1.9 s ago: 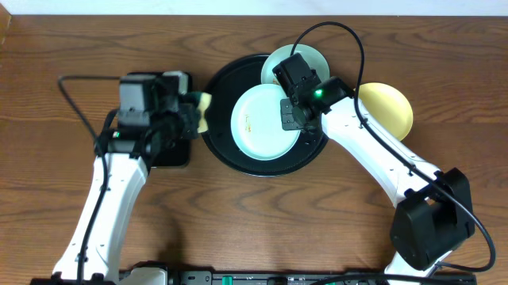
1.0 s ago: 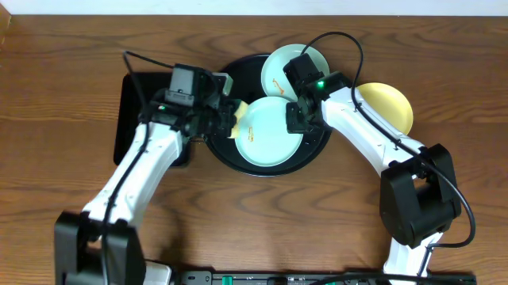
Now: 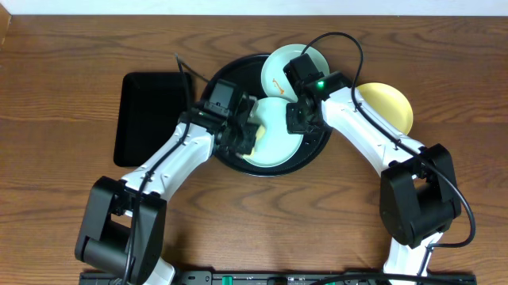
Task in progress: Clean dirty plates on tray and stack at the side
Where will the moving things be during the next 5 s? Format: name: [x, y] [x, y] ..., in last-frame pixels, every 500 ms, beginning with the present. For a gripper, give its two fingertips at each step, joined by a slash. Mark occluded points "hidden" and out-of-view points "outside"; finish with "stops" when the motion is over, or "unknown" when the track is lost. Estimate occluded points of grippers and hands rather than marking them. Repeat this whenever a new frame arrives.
yellow and green sponge: [252, 140] [247, 158] [252, 156] [256, 148] [255, 142] [255, 137] [256, 133] [255, 129] [256, 123] [259, 101] [227, 65]
robot's left gripper: [248, 143]/[250, 143] [246, 160]/[248, 161] [251, 155]/[253, 156] [254, 141]/[256, 142] [251, 144]/[253, 145] [250, 140]/[252, 141] [252, 134]/[254, 135] [251, 129]/[253, 130] [251, 122]/[253, 122] [254, 100]/[256, 100] [217, 68]/[220, 68]

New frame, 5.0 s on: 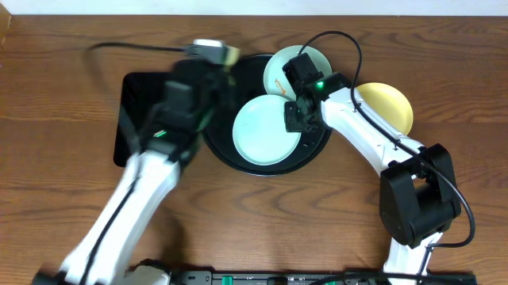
mint green plate: [267, 130] [261, 123] [259, 127] [262, 127] [263, 127] [263, 127] [263, 127] [263, 127] [260, 121] [228, 71] [153, 85]
yellow and green sponge: [227, 65] [174, 112] [231, 133] [244, 144] [248, 149] [246, 140] [243, 128] [229, 104] [177, 91] [127, 113] [114, 125]
robot's left gripper: [217, 68]/[220, 68] [170, 114]/[172, 114] [230, 136]/[232, 136] [246, 148]/[247, 148] [248, 152]/[250, 151] [245, 144]/[247, 143] [245, 132]/[247, 131] [227, 103]/[228, 102] [177, 96]/[178, 95] [127, 116]/[129, 114] [116, 130]/[118, 128]
robot's right gripper: [299, 124]/[299, 124] [293, 117]/[293, 117] [290, 120]/[290, 120] [294, 120]/[294, 120] [295, 120]/[295, 120] [295, 120]/[295, 120] [295, 120]/[295, 120] [295, 120]/[295, 120] [291, 110]/[291, 110] [260, 64]/[260, 64] [188, 72]/[188, 72]

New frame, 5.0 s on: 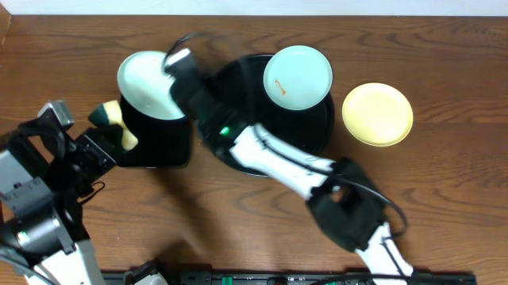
mint green plate: [153, 85] [162, 52] [174, 67] [271, 84] [367, 100] [378, 112] stops
mint green plate: [298, 78] [298, 78] [298, 78] [298, 78] [298, 78] [298, 78] [298, 78] [298, 78] [298, 78] [296, 78] [298, 89]
yellow and green sponge: [114, 125] [115, 129] [115, 129] [131, 128] [147, 126] [150, 125] [150, 125] [152, 126] [149, 129] [157, 130] [156, 131]
robot's left gripper: [116, 130]/[118, 128] [116, 134]/[118, 132] [117, 134]/[118, 132] [122, 136]/[124, 134] [149, 129]/[151, 128] [150, 127]/[152, 126] [151, 127]/[153, 126] [152, 128]/[153, 127] [149, 131]/[151, 130] [157, 132]/[160, 131] [155, 133]/[157, 132]
robot's right gripper: [188, 72]/[188, 72] [196, 57]/[196, 57] [201, 70]/[201, 70] [323, 45]/[323, 45] [422, 104]/[422, 104] [394, 109]/[425, 124] [346, 91]/[373, 90] [313, 59]/[341, 47] [315, 65]/[339, 56] [321, 70]/[324, 68] [327, 78]/[327, 78]

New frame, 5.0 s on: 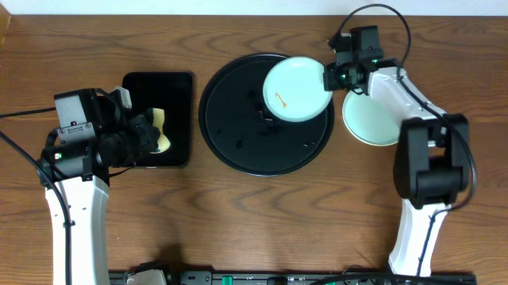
mint green plate: [298, 89] [287, 100] [268, 123] [266, 125] [267, 125] [267, 125] [263, 123] [278, 108] [277, 125] stops
yellow and green sponge: [156, 131] [155, 130] [155, 130] [161, 130] [161, 130] [160, 131] [160, 130] [175, 121] [230, 117] [257, 121] [261, 122]
robot's left gripper: [155, 133]/[157, 132] [154, 132]/[156, 131] [154, 132]/[156, 131] [160, 132]/[162, 131] [159, 132]/[162, 131] [160, 133]/[162, 132] [159, 132]/[161, 131] [168, 120]/[170, 120] [229, 119]/[232, 119] [252, 121]/[254, 122] [256, 120]/[258, 120]
robot's right gripper: [327, 78]/[327, 78] [319, 100]/[319, 100] [301, 121]/[301, 121] [293, 122]/[304, 124] [302, 118]/[308, 118] [298, 118]/[303, 118] [294, 115]/[294, 115] [307, 104]/[307, 104] [311, 123]/[311, 123] [312, 122]/[312, 122] [308, 125]/[308, 125]

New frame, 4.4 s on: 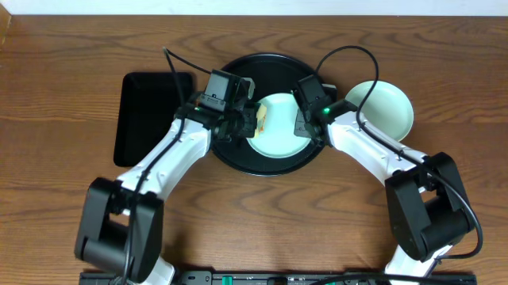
mint green plate: [279, 125] [276, 124] [275, 123] [275, 123] [275, 123] [275, 123] [274, 123] [273, 122] [271, 121] [270, 103] [265, 87]
yellow and green sponge: [256, 120] [260, 122] [262, 126] [261, 123] [261, 120] [264, 114] [267, 107] [260, 77] [210, 47] [162, 84] [139, 116]
robot's left gripper: [251, 121]/[253, 121] [254, 120]/[256, 120] [258, 127]/[260, 127] [256, 123]/[258, 124] [257, 121]/[259, 121] [260, 115]/[262, 116] [264, 106]/[266, 107] [258, 75]/[260, 75] [206, 32]/[209, 32] [141, 108]/[144, 107] [137, 130]/[140, 129]
robot's right gripper: [313, 125]/[313, 125] [308, 123]/[308, 123] [308, 125]/[308, 125] [307, 125]/[307, 125] [307, 125]/[307, 125] [307, 125]/[307, 125] [307, 125]/[307, 125] [306, 124]/[306, 124] [306, 123]/[306, 123] [299, 89]/[299, 89] [303, 67]/[303, 67]

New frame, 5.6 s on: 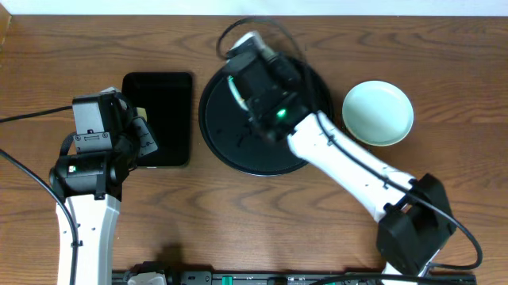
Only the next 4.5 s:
mint green plate: [251, 79] [230, 65] [242, 65] [256, 102] [348, 102] [383, 105] [378, 112] stops
yellow and green sponge: [138, 125] [138, 125] [138, 125] [138, 125] [141, 127] [143, 129] [144, 129] [146, 130] [146, 142] [149, 142]
robot's left gripper: [137, 133]/[140, 131] [137, 133]/[140, 131] [137, 133]/[140, 131] [137, 133]/[140, 131] [141, 132]/[144, 131] [142, 131]/[144, 130] [140, 130]/[145, 127] [136, 132]/[152, 126] [124, 135]/[157, 122] [124, 135]/[157, 122]
robot's right gripper: [271, 60]/[271, 60] [253, 62]/[253, 62] [265, 68]/[265, 68] [289, 85]/[289, 85] [392, 101]/[392, 101] [416, 112]/[417, 112] [390, 106]/[412, 116] [299, 118]/[324, 109] [258, 134]/[287, 113] [274, 126]/[307, 112]

